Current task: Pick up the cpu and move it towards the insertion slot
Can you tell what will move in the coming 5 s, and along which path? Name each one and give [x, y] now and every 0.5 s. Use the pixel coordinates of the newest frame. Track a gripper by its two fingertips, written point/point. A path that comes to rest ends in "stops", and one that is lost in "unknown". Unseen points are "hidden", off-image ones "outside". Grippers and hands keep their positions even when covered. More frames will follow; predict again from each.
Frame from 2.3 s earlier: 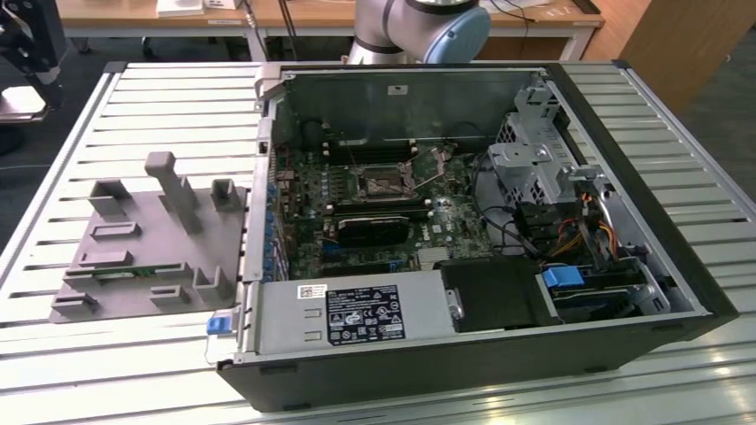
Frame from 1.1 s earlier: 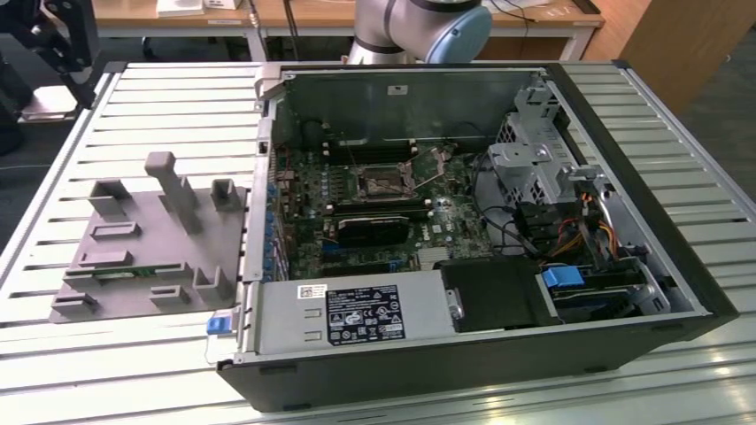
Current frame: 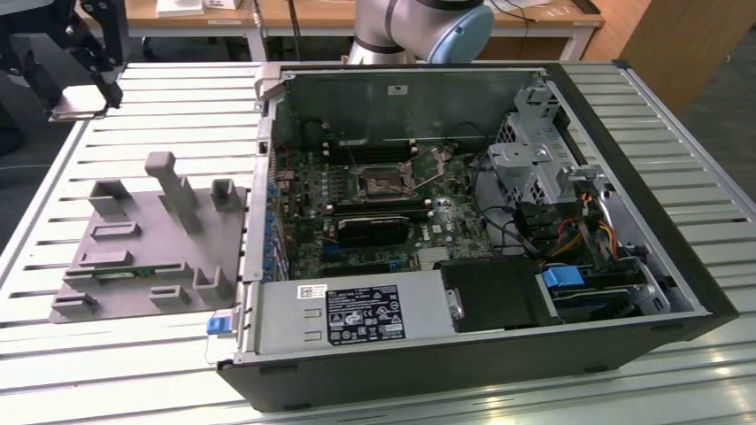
silver square cpu: [79, 103] [96, 102] [113, 101] [129, 101] [147, 100] [167, 100] [189, 99] [210, 99] [231, 98] [252, 98] [271, 98]
gripper: [114, 101]/[63, 104] [129, 101]/[78, 103] [144, 101]/[94, 103] [161, 100]/[111, 102] [180, 100]/[131, 102] [199, 99]/[150, 101] [219, 99]/[171, 101] [241, 98]/[193, 100] [262, 98]/[215, 100] [281, 97]/[234, 99] [298, 97]/[252, 99]

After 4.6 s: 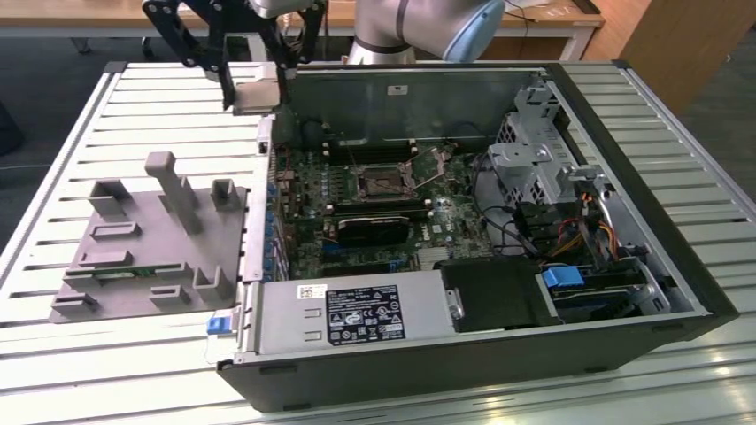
silver square cpu: [256, 98] [274, 98] [292, 97] [309, 96] [327, 96] [352, 96] [374, 97] [392, 97] [403, 96] stops
gripper: [284, 97]/[238, 99] [302, 97]/[256, 99] [318, 97]/[273, 98] [335, 96]/[290, 98] [353, 97]/[309, 98] [374, 97]/[331, 98] [395, 97]/[353, 99] [415, 98]/[373, 99] [428, 98]/[387, 99] [430, 96]/[391, 97] [430, 93]/[392, 93]

